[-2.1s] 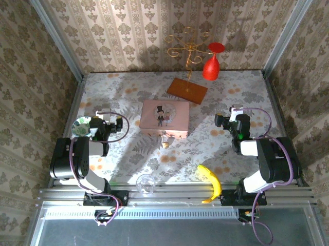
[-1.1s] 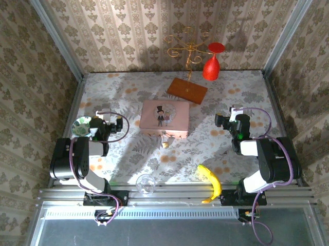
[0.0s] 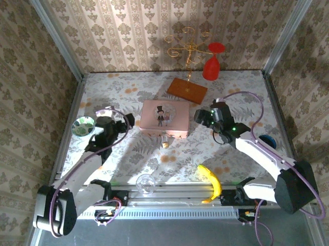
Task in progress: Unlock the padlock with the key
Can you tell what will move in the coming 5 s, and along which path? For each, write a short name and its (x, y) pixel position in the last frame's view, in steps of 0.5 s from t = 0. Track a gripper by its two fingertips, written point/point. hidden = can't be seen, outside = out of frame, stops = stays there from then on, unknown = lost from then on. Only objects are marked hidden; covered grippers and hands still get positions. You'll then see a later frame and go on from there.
pink tin box: (164, 118) (164, 116) (164, 114) (164, 112) stops
brass padlock: (165, 142) (165, 140) (165, 138) (165, 135) stops
small silver key: (223, 151) (223, 151) (223, 151) (223, 151) (223, 151) (223, 151) (223, 151) (223, 151) (223, 151) (222, 150) (216, 143)
robot's left gripper: (113, 119)/(129, 114) (131, 126)/(142, 124) (140, 123)/(149, 122) (143, 121)/(151, 120) (140, 117)/(151, 115) (135, 117)/(147, 115) stops
robot's right gripper: (198, 114)/(212, 118) (182, 119)/(191, 122) (179, 116)/(187, 117) (180, 107)/(188, 108) (190, 103)/(202, 105) (222, 143)/(232, 146) (229, 152)/(235, 156) (225, 150)/(230, 154) (225, 150)/(229, 153) (227, 151)/(228, 151) (227, 147)/(227, 147)

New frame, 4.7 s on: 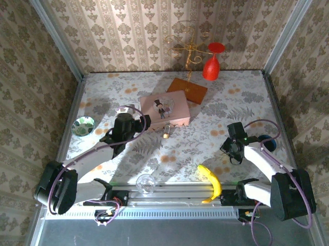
small silver key: (221, 150) (212, 137) (200, 122) (191, 113) (187, 110) stops
robot's left gripper: (135, 118)/(147, 116) (136, 119)/(148, 118) (156, 114)/(167, 120) (175, 114)/(183, 124) (185, 110)/(189, 116) (187, 108)/(190, 113) (187, 109)/(189, 112) stops
robot's right gripper: (228, 151)/(228, 151) (222, 141)/(222, 141) (204, 117)/(204, 117) (192, 109)/(192, 109) (188, 107)/(188, 107) stops

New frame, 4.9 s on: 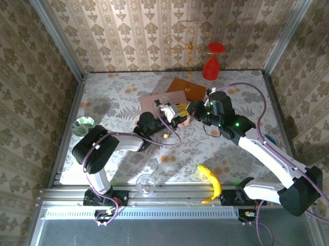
small silver key: (186, 110) (186, 110) (169, 111) (161, 129) (162, 132) (163, 135) (163, 136) (163, 136) (163, 133) (164, 125) (164, 118)
robot's left gripper: (187, 107)/(190, 110) (189, 109)/(189, 109) (171, 111)/(171, 111) (159, 128)/(159, 129) (161, 135)/(161, 135) (161, 135)/(161, 135) (161, 136)/(161, 136) (161, 137)/(161, 137) (160, 135)/(160, 136) (151, 115)/(158, 128) (149, 100)/(154, 104)
robot's right gripper: (187, 107)/(187, 107) (187, 108)/(187, 108) (191, 106)/(195, 108) (178, 113)/(182, 111) (164, 131)/(165, 128) (164, 132)/(165, 129) (164, 134)/(165, 131) (164, 133)/(164, 132) (164, 133)/(164, 133) (167, 124)/(167, 124) (167, 112)/(167, 112)

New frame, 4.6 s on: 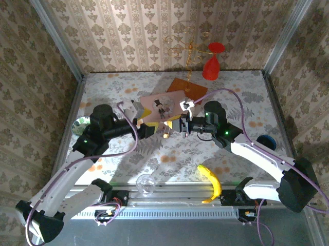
small silver key: (164, 123) (164, 117) (163, 110) (163, 107) (163, 107) (163, 107) (163, 113) (162, 119) stops
robot's left gripper: (151, 112)/(158, 123) (151, 99)/(154, 102) (156, 102)/(158, 105) (161, 105)/(162, 106) (162, 103)/(162, 105) (162, 104)/(162, 104) (159, 111)/(159, 111) (159, 118)/(159, 118) stops
robot's right gripper: (168, 122)/(168, 122) (167, 111)/(167, 111) (167, 107)/(167, 107) (166, 105)/(166, 105) (166, 105)/(166, 105) (166, 105)/(166, 105) (166, 111)/(168, 107) (164, 120)/(165, 115) (162, 123)/(162, 118) stops

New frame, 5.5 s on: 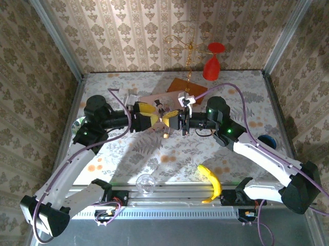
small silver key: (161, 119) (158, 119) (156, 118) (155, 116) (155, 115) stops
robot's left gripper: (155, 109)/(158, 117) (152, 108)/(154, 114) (154, 111)/(155, 113) (156, 112)/(156, 112) (155, 109)/(155, 109) stops
robot's right gripper: (163, 119)/(163, 118) (159, 117)/(159, 117) (158, 117)/(158, 117) (158, 116)/(158, 116) (156, 115)/(157, 114) (156, 115)/(156, 114) (156, 118)/(156, 115) (157, 117)/(157, 114) (157, 116)/(157, 114) (156, 116)/(156, 115) (154, 116)/(154, 115)

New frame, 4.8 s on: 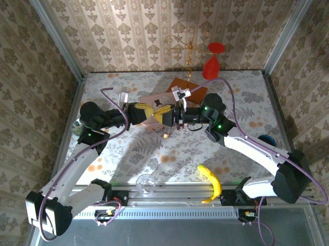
small silver key: (153, 115) (152, 115) (157, 114) (176, 127) (193, 135) (195, 136) (194, 135) (192, 135) stops
robot's left gripper: (154, 110)/(154, 110) (154, 109)/(154, 109) (146, 97)/(149, 106) (145, 115)/(160, 119) (152, 136)/(166, 139) (161, 131)/(172, 135) (162, 131)/(168, 133) (162, 130)/(170, 131) (162, 128)/(169, 129) (158, 127)/(167, 127) (156, 127)/(164, 126)
robot's right gripper: (155, 116)/(155, 114) (154, 115)/(154, 115) (159, 114)/(159, 114) (178, 126)/(178, 126) (195, 136)/(195, 136) (197, 136)/(197, 136) (196, 136)/(196, 136) (194, 135)/(194, 135) stops

